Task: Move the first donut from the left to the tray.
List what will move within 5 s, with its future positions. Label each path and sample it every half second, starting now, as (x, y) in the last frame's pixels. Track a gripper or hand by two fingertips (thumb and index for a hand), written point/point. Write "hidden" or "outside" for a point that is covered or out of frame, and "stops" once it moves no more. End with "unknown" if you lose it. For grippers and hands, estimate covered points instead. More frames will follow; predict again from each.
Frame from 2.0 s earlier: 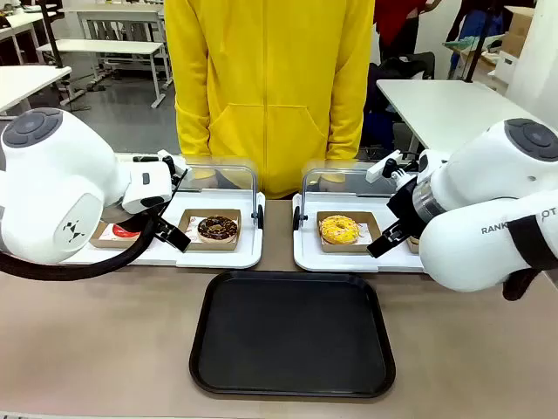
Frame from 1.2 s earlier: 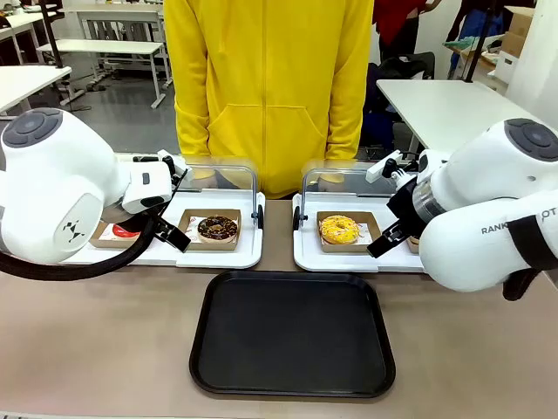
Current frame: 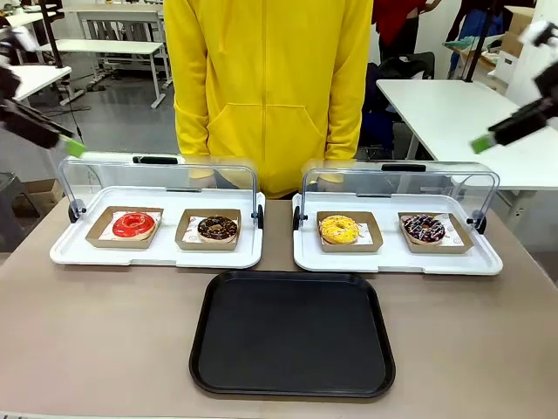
robot's left gripper: (92, 157)/(80, 142) (34, 156)/(33, 138) stops
robot's right gripper: (483, 136)/(463, 148) (524, 138)/(518, 152) (530, 141)/(530, 153) stops

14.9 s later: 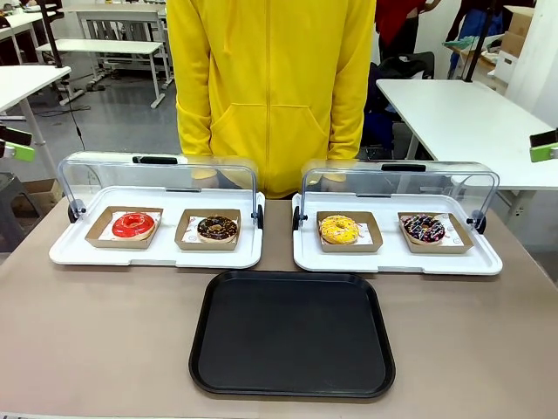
hand on the left: (215, 191)/(209, 201) (215, 191)/(209, 201) (215, 191)/(209, 201) (215, 191)/(209, 201) (215, 191)/(209, 201) (215, 191)/(209, 201) (215, 191)/(209, 201) (215, 191)/(209, 201) (169, 169)/(163, 183) (123, 146)/(118, 166) (106, 137)/(100, 159)

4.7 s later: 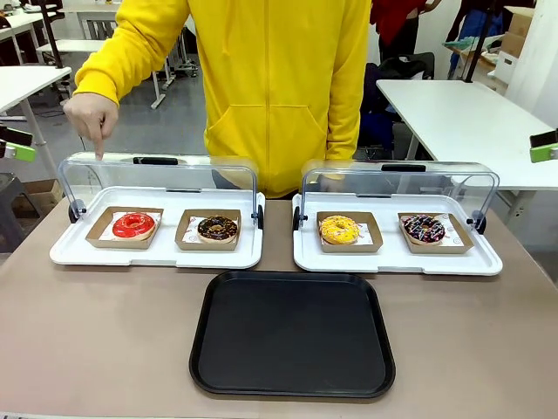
hand on the right: (321, 194)/(327, 203) (315, 194)/(321, 203) (309, 194)/(315, 203) (310, 194)/(316, 203) (315, 194)/(321, 203) stops
robot's left gripper: (34, 157)/(32, 140) (34, 157)/(32, 140) (34, 157)/(32, 140) (43, 159)/(43, 141) (57, 180)/(69, 156) (68, 221)/(84, 190) (85, 243)/(99, 211) (84, 240)/(98, 208) (88, 243)/(103, 213) (88, 246)/(102, 216) (92, 252)/(107, 223)

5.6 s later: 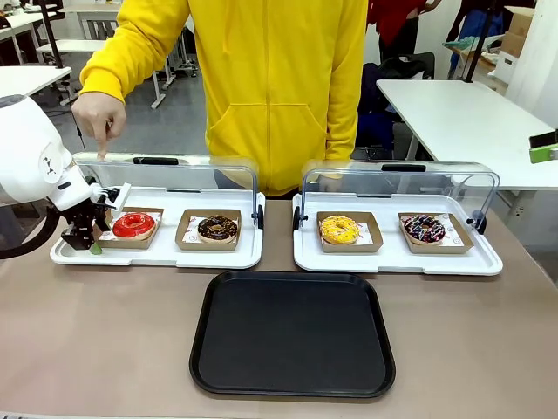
red donut in cardboard box: (126, 227) (131, 225) (129, 225) (131, 216) (148, 216) (172, 226) (198, 239) (227, 254) (255, 270) (280, 291) (287, 304)
hand on the left: (111, 139)/(101, 159) (111, 139)/(101, 159) (169, 164)/(159, 178) (212, 188)/(205, 197) (215, 191)/(208, 201) (213, 190)/(207, 200) outside outside outside outside outside
robot's left gripper: (99, 248)/(106, 235) (100, 246)/(103, 240) (99, 245)/(99, 245) (101, 241)/(101, 240) (111, 217)/(111, 217) (138, 236)/(138, 236) (174, 249)/(175, 248) (170, 253)/(171, 252) (222, 291)/(222, 290) (254, 321)/(254, 320) (260, 344)/(260, 343)

